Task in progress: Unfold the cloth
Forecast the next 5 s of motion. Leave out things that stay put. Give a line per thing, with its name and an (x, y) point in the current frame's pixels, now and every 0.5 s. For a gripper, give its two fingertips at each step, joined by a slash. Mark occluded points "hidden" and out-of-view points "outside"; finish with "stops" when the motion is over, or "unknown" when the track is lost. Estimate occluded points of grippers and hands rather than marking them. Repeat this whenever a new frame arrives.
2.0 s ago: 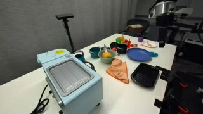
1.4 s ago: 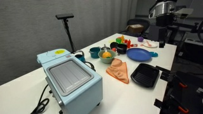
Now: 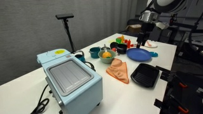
orange cloth: (118, 71) (118, 71) (118, 71) (118, 71) (118, 71) (118, 71) (118, 71) (113, 71) (107, 71) (104, 68) (104, 58)
gripper: (143, 46)/(138, 48) (133, 52)/(129, 55) (130, 58)/(125, 61) (129, 62)/(124, 65) (123, 64)/(120, 67) (121, 65)/(120, 66) (121, 59)/(121, 59) (108, 55)/(108, 55) (97, 53)/(97, 53) (94, 53)/(94, 53) (95, 42)/(95, 42)

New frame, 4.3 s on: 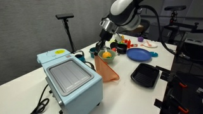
orange cloth: (103, 72) (104, 62) (105, 52) (109, 44) (119, 40) (124, 39) (124, 44) (123, 50) (123, 57) (120, 63) (120, 68)
gripper: (96, 55)/(96, 55) (92, 45)/(92, 45) (102, 29)/(102, 29) (110, 20)/(110, 20) (121, 17)/(121, 17) (126, 17)/(126, 17) (128, 23)/(128, 23) (130, 29)/(130, 30) (117, 40)/(117, 40) (110, 56)/(110, 56) (109, 66)/(108, 67)

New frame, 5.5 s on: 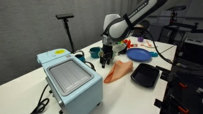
orange cloth: (118, 71) (118, 71) (118, 71) (118, 71) (118, 71) (118, 73) (127, 81) (133, 86) (128, 80) (114, 68) (110, 60)
gripper: (108, 65)/(104, 68) (118, 56)/(113, 60) (120, 58)/(116, 62) (119, 63)/(116, 66) (118, 64)/(117, 65) (120, 67)/(120, 67) (135, 70)/(135, 70) (146, 73)/(146, 73) (127, 63)/(127, 63) (113, 49)/(113, 49) (106, 40)/(106, 40)

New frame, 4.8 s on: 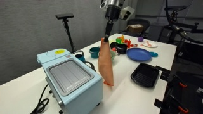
orange cloth: (106, 62) (116, 58) (126, 55) (131, 54) (115, 64) (115, 66) (108, 63) (93, 56) (98, 65) (106, 73) (110, 76)
gripper: (106, 42)/(106, 42) (107, 36)/(107, 36) (126, 31)/(126, 31) (127, 27)/(127, 26) (118, 49)/(117, 49) (114, 60)/(114, 60) (99, 47)/(99, 47) (89, 36)/(89, 36) (104, 59)/(104, 59) (125, 68)/(126, 69) (134, 63)/(139, 65)

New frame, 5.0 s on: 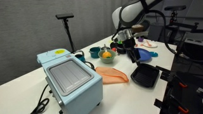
orange cloth: (110, 76) (110, 76) (110, 76) (110, 76) (110, 76) (110, 76) (110, 75) (111, 73) (116, 69) stops
gripper: (134, 63)/(139, 65) (121, 57)/(124, 62) (119, 56)/(120, 62) (119, 62)/(118, 68) (114, 63)/(113, 69) (112, 64)/(111, 70) (112, 64)/(111, 67) (114, 63)/(114, 63) (122, 60)/(122, 60) (126, 59)/(125, 62) (120, 62)/(117, 67)

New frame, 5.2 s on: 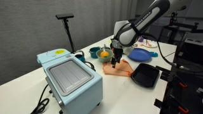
orange cloth: (118, 68) (118, 68) (118, 68) (118, 68) (117, 69) (115, 70) (115, 71) (115, 73) (127, 80) (150, 90) (160, 99)
gripper: (118, 63)/(114, 68) (114, 63)/(109, 67) (111, 65)/(106, 69) (110, 66)/(108, 68) (108, 68)/(108, 69) (103, 69)/(103, 69) (106, 75)/(106, 75) (113, 85)/(113, 86) (116, 83)/(116, 83) (153, 77)/(154, 77) (184, 64)/(191, 66)

